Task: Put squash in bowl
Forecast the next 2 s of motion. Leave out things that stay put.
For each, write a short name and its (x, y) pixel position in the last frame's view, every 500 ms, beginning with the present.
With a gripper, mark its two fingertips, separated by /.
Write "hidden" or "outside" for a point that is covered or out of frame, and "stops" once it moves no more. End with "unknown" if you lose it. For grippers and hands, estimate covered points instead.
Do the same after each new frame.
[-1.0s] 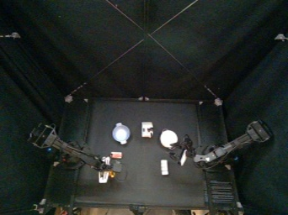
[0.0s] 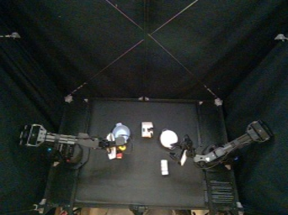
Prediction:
yellow squash: (122, 147) (123, 139) (123, 133) stops
left gripper: (122, 150)/(122, 144) (122, 143)/(124, 137) (122, 136)/(125, 131) stops

